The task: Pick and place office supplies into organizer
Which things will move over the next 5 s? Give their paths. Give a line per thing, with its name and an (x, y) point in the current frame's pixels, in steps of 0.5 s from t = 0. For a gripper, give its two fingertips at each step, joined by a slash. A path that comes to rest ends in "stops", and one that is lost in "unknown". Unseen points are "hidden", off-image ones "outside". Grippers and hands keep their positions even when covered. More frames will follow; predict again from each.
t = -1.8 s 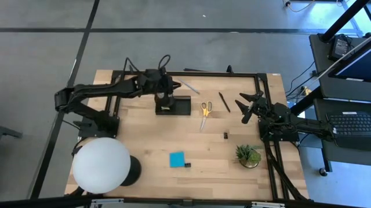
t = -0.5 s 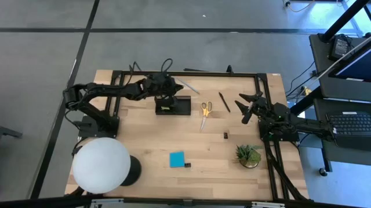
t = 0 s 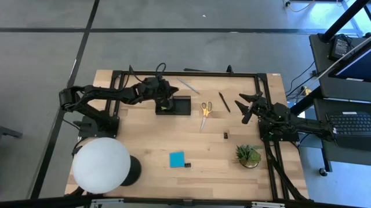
blue sticky note pad: (177, 159) (177, 159) (177, 159) (177, 159) (177, 159) (177, 159) (178, 154) (179, 138) (178, 131) stops
robot's left gripper: (178, 89)/(178, 89) (177, 88)/(178, 90) (185, 98)/(185, 102) (183, 128)/(182, 132) (179, 146)/(177, 151) (176, 155)/(174, 160) (176, 153)/(173, 157) (178, 135)/(175, 138) (177, 128)/(174, 131) (181, 133)/(179, 137) (187, 134)/(186, 139)

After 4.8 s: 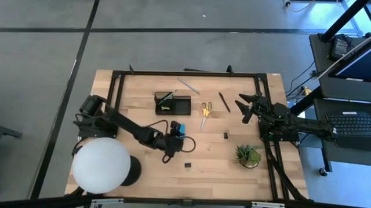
robot's left gripper: (185, 135)/(184, 139) (189, 134)/(188, 139) (183, 136)/(183, 141) (181, 134)/(181, 139) (178, 131)/(177, 136) (173, 130)/(172, 134) (171, 129)/(170, 133) stops
robot's right gripper: (235, 101)/(239, 95) (235, 101)/(238, 95) (235, 101)/(238, 96) (235, 102)/(238, 96) (235, 102)/(238, 96) (235, 102)/(237, 96) (234, 105)/(236, 99) (229, 111)/(231, 104) (214, 111)/(216, 102) (194, 113)/(195, 104) (186, 118)/(187, 110)

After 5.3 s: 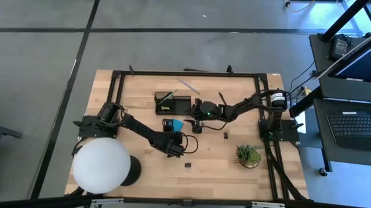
blue sticky note pad: (175, 126) (175, 126) (176, 126) (177, 125) (177, 125) (177, 125) (177, 125) (177, 125) (176, 125) (174, 121) (174, 115)
robot's left gripper: (171, 128)/(170, 133) (171, 128)/(171, 133) (171, 128)/(171, 133) (172, 127)/(171, 131) (173, 126)/(172, 130) (173, 124)/(173, 128) (173, 127)/(172, 129) (172, 129)/(172, 129) (173, 128)/(173, 128) (171, 123)/(171, 123) (175, 115)/(175, 115)
robot's right gripper: (183, 120)/(184, 112) (179, 125)/(179, 117) (176, 131)/(176, 123) (176, 131)/(176, 124) (176, 131)/(176, 123) (176, 131)/(176, 123) (176, 131)/(176, 123) (176, 131)/(176, 123) (181, 130)/(181, 122) (191, 124)/(191, 115) (199, 119)/(200, 111)

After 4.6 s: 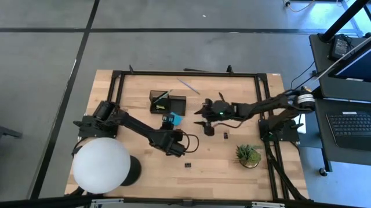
blue sticky note pad: (173, 120) (174, 114) (175, 108) (176, 104) stops
robot's left gripper: (171, 122)/(171, 122) (177, 114)/(177, 114) (174, 108)/(174, 108) (174, 106)/(174, 106) (174, 108)/(174, 109) (174, 108)/(175, 110) (178, 115)/(178, 120) (188, 152)/(187, 157) (192, 166)/(190, 171) (190, 166)/(188, 170) (190, 165)/(189, 167)
robot's right gripper: (194, 123)/(194, 115) (199, 119)/(200, 111) stops

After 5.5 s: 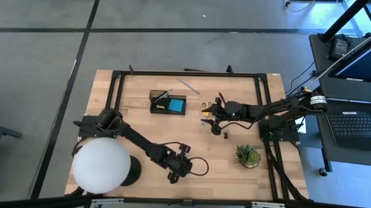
robot's left gripper: (189, 164)/(189, 164) (177, 138)/(177, 138) (166, 109)/(166, 109) (164, 106)/(164, 106) (164, 106)/(164, 107) (166, 102)/(167, 105) (180, 115)/(180, 119) stops
robot's right gripper: (201, 120)/(202, 112) (201, 120)/(202, 112) (201, 120)/(202, 112) (201, 120)/(202, 112) (201, 120)/(202, 112) (200, 120)/(201, 111) (200, 122)/(200, 114) (209, 128)/(211, 121) (222, 136)/(228, 131) stops

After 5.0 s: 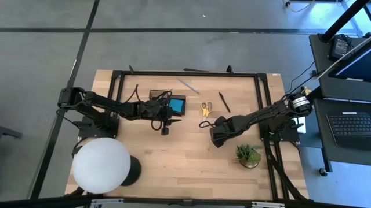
robot's right gripper: (223, 135)/(226, 133) (224, 134)/(225, 132) (225, 133)/(225, 133) (224, 134)/(225, 133) (225, 135)/(229, 131) (225, 137)/(229, 133) (220, 139)/(224, 134) (217, 141)/(221, 137) (224, 137)/(229, 133) (225, 138)/(230, 135) (225, 140)/(230, 136)

